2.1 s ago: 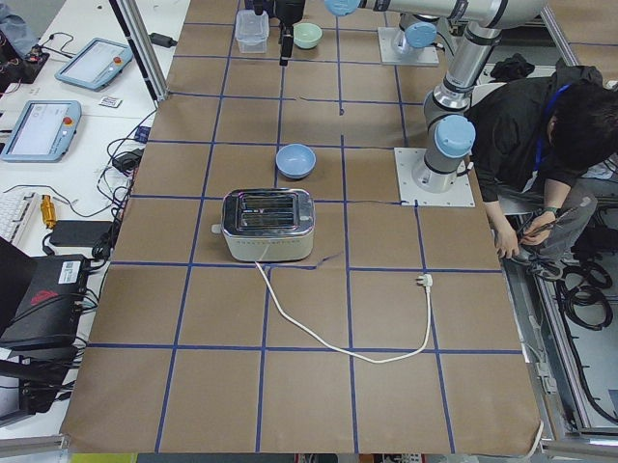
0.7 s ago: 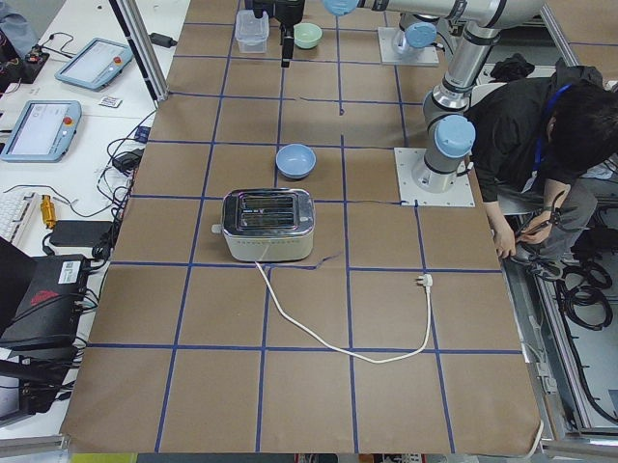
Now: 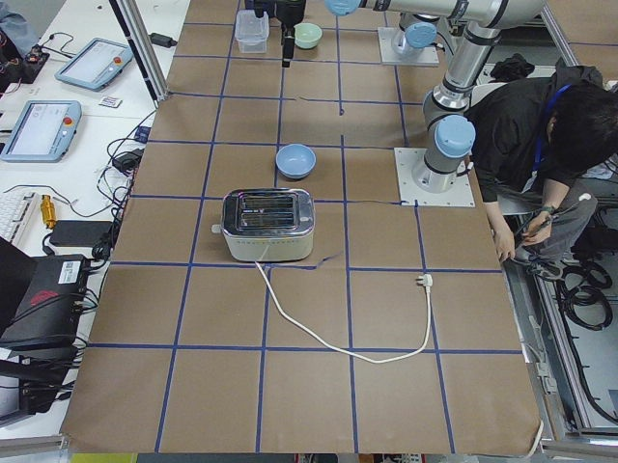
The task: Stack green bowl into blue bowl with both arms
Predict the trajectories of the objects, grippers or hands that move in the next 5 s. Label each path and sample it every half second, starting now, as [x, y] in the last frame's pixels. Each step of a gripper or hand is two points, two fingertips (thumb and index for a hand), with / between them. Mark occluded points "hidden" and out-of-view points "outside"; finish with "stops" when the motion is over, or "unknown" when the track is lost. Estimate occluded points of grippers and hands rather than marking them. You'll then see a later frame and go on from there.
blue bowl: [295, 161] [295, 161] [295, 161] [295, 161] [295, 161] [297, 161] [295, 151] [286, 123] [285, 100] [296, 88] [298, 88]
robot's left gripper: [287, 70]/[285, 51] [286, 75]/[286, 56] [284, 133]/[286, 112] [287, 172]/[290, 151] [294, 187]/[296, 168] [301, 186]/[302, 181] [295, 177]/[295, 176] [282, 146]/[282, 145] [292, 111]/[292, 110] [304, 103]/[303, 102] [305, 102]/[305, 101]
robot's right gripper: outside outside outside outside outside [294, 12]/[296, 2] [299, 26]/[300, 16] [305, 34]/[306, 25] [308, 38]/[309, 29] [311, 40]/[311, 35] [311, 37]/[311, 36]

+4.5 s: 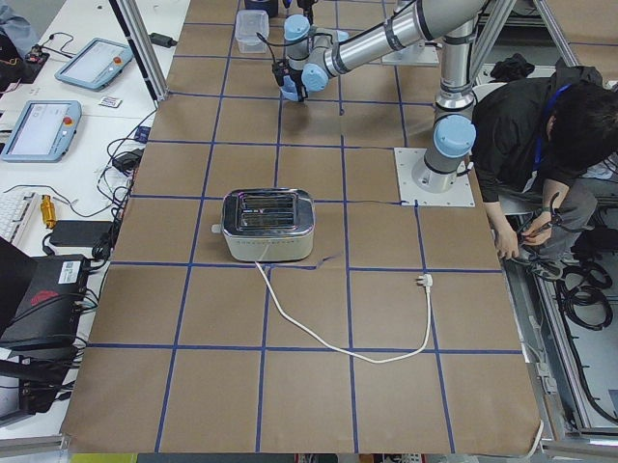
green bowl: [306, 36] [305, 32] [305, 29] [303, 27] [294, 36] [294, 55] [298, 69] [300, 77] [300, 84] stops
long rod with green grip: [544, 224] [543, 227] [542, 231] [541, 234] [542, 235] [537, 241] [532, 240] [532, 237] [534, 235] [549, 228] [566, 220]
hand on the left: [518, 254]/[509, 258] [521, 252]/[513, 257] [524, 250]/[518, 255] [527, 248]/[521, 254] [525, 249]/[518, 255] [523, 247]/[516, 253] [529, 247]/[523, 253] [530, 248]/[525, 255] [529, 250]/[526, 257] [555, 233]/[557, 242] [579, 214]/[586, 225]
hand on the right: [525, 233]/[523, 242] [528, 234]/[525, 242] [530, 234]/[527, 242] [531, 234]/[529, 242] [527, 234]/[529, 240] [528, 234]/[529, 241] [537, 228]/[535, 236] [537, 229]/[534, 238] [535, 232]/[532, 241] [530, 229]/[525, 237] [528, 225]/[523, 230]
robot's left gripper: [304, 103]/[304, 102] [305, 102]/[305, 101] [304, 102]/[302, 97] [290, 97]/[286, 79] [282, 84]/[283, 66] [279, 76]/[281, 57] [274, 73]/[276, 54] [276, 73]/[277, 54] stops
robot's right gripper: [311, 40]/[311, 35] [311, 37]/[311, 36] [305, 24]/[305, 24] [300, 20]/[300, 20] [297, 33]/[298, 33] [297, 55]/[297, 54] [303, 69]/[304, 69] [306, 73]/[306, 72] [301, 74]/[305, 68] [279, 51]/[286, 42] [278, 18]/[283, 8]

